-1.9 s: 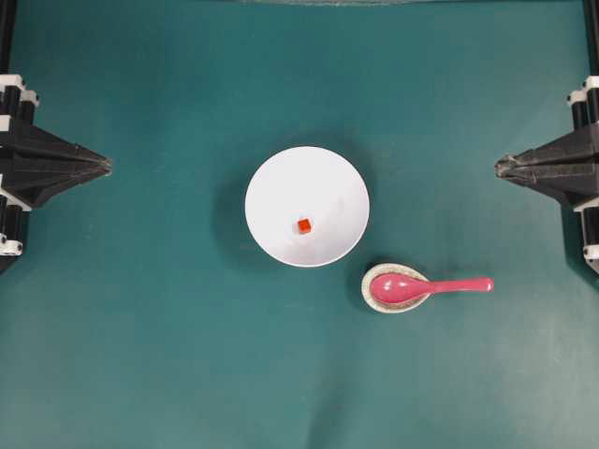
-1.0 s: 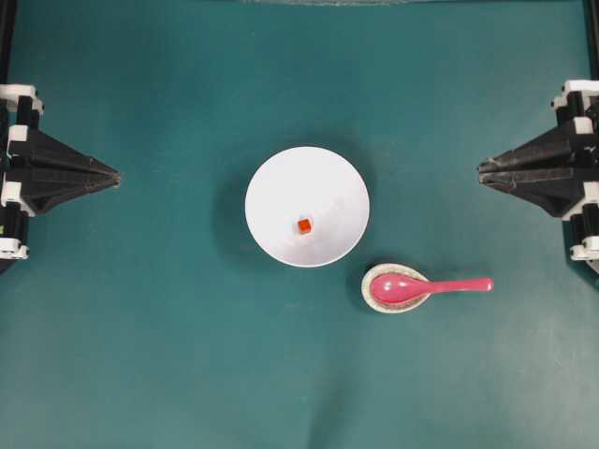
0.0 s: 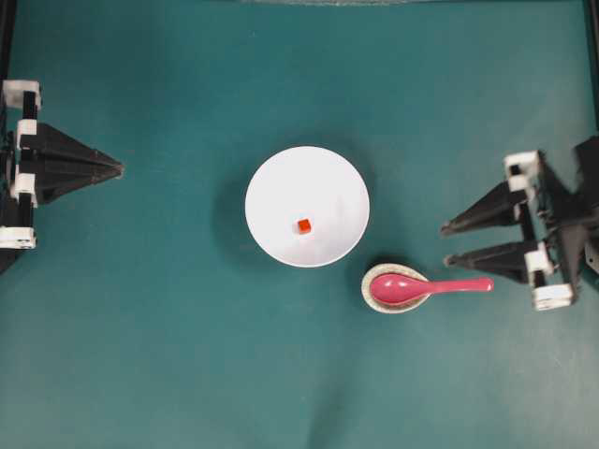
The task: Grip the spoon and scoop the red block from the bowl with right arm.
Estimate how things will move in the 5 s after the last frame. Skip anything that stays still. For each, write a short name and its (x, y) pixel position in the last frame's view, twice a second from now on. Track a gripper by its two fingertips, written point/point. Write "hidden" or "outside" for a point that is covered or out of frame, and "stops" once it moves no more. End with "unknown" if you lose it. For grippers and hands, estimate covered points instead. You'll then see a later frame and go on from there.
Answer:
robot's right gripper: (455, 271)/(445, 216) (447, 302)/(438, 253) (450, 315)/(443, 267) (445, 311)/(440, 263) (445, 305)/(441, 258) (443, 306)/(440, 260) (442, 300)/(439, 267) (442, 299)/(440, 268) (447, 307)/(443, 259) (451, 307)/(446, 258) (450, 302)/(446, 263)

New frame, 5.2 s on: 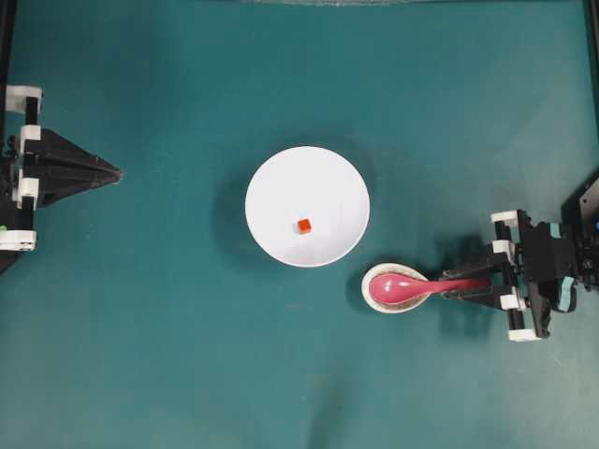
pink spoon: (422, 286) (421, 287) (417, 278) (394, 245) (366, 208) (348, 210) (343, 210) (344, 209) (336, 212) (323, 214) (310, 207)
small red block: (304, 225) (304, 225) (304, 225) (304, 225) (304, 225) (304, 225) (304, 225) (304, 225) (300, 223) (290, 216) (278, 205)
robot's right gripper: (449, 301)/(446, 265) (449, 299)/(445, 267) (449, 295)/(445, 261) (425, 266)/(423, 229) (394, 220)/(395, 183) (374, 211)/(376, 177) (363, 210)/(365, 177) (366, 211)/(369, 179) (356, 215)/(359, 183) (341, 217)/(344, 185) (325, 207)/(329, 175)

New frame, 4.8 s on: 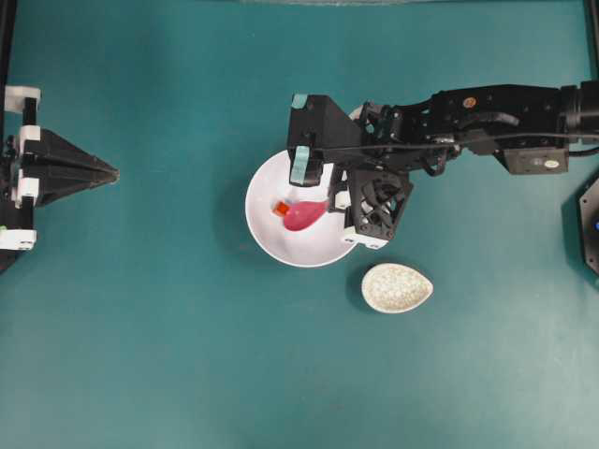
pink spoon: (314, 211) (305, 201) (296, 194) (293, 191) (294, 191) (298, 187) (301, 183) (302, 174) (299, 159) (343, 155) (353, 152)
small red block: (282, 209) (272, 200) (266, 195) (263, 194) (264, 195) (261, 191) (261, 186) (261, 176) (255, 159) (295, 158) (304, 153)
robot's right gripper: (329, 214)/(333, 182) (319, 200)/(324, 168) (313, 197)/(320, 166) (308, 194)/(314, 162) (310, 194)/(316, 162) (319, 197)/(325, 164) (318, 193)/(325, 159) (327, 186)/(333, 150) (325, 174)/(331, 137) (373, 172)/(377, 133) (384, 169)/(388, 130)

